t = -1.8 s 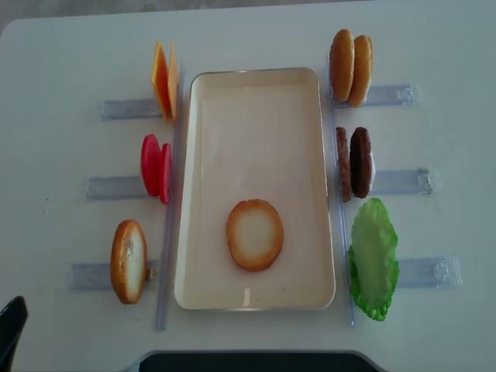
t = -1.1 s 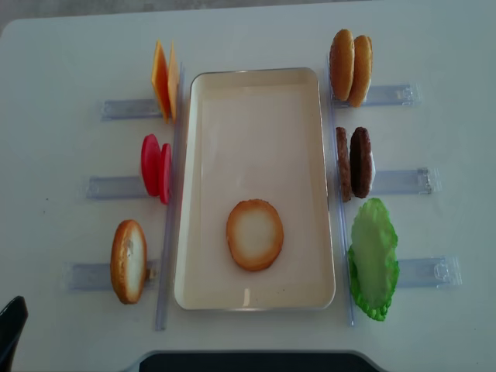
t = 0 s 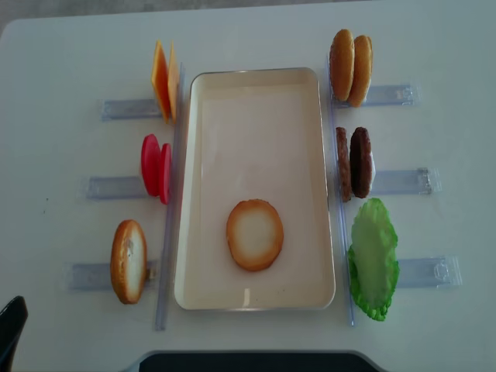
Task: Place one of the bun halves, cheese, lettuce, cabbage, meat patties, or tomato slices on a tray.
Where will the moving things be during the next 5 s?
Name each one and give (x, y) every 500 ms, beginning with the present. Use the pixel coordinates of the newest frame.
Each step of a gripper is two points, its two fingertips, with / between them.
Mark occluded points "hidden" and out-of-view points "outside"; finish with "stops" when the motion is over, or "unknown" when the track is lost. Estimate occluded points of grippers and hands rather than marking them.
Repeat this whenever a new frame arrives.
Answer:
right gripper: outside outside outside outside outside outside outside (419, 228)/(446, 235) (409, 232)/(434, 239) (390, 239)/(412, 246) (371, 247)/(390, 253)

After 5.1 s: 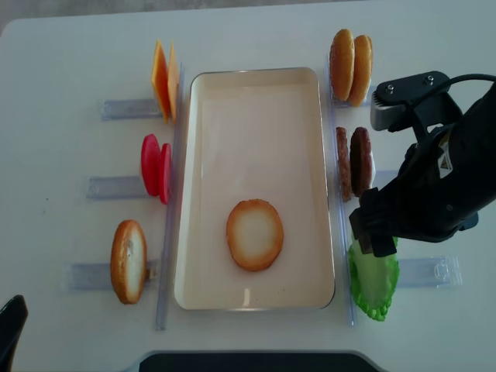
pale green lettuce leaf: (374, 254) (374, 254) (373, 254) (371, 253) (374, 255) (364, 207) (346, 209) (279, 181) (257, 182) (236, 164) (243, 170)
right gripper: (367, 249)/(384, 254) (365, 251)/(382, 253) (364, 253)/(379, 252) (372, 244)/(380, 247) (377, 248)/(384, 250) (367, 199)/(375, 202) (348, 199)/(355, 202) (282, 173)/(287, 176) (267, 165)/(270, 168) (250, 149)/(253, 152) (250, 154)/(252, 157)

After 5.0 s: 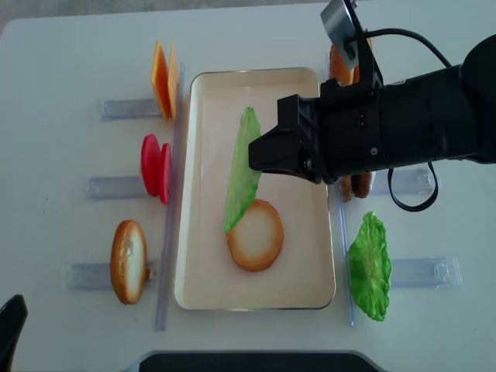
pale green lettuce leaf: (243, 170) (222, 204) (216, 221) (223, 225) (229, 229) (235, 229) (240, 231) (246, 227) (247, 230) (249, 233) (251, 237)
right gripper: (250, 154)/(252, 157) (227, 187)/(230, 190) (222, 204)/(224, 207) (229, 209)/(232, 212) (236, 213)/(239, 216) (241, 214)/(244, 217) (249, 217)/(252, 221) (254, 213)/(258, 217) (256, 216)/(260, 219) (255, 219)/(260, 223) (255, 223)/(260, 227)

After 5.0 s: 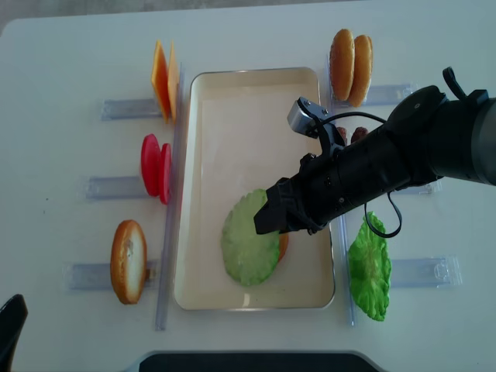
right gripper: (255, 223)/(260, 227) (262, 223)/(277, 227) (270, 223)/(294, 228) (297, 190)/(325, 200) (351, 118)/(373, 136) (421, 73)/(436, 104) (465, 60)/(475, 97) outside outside outside outside

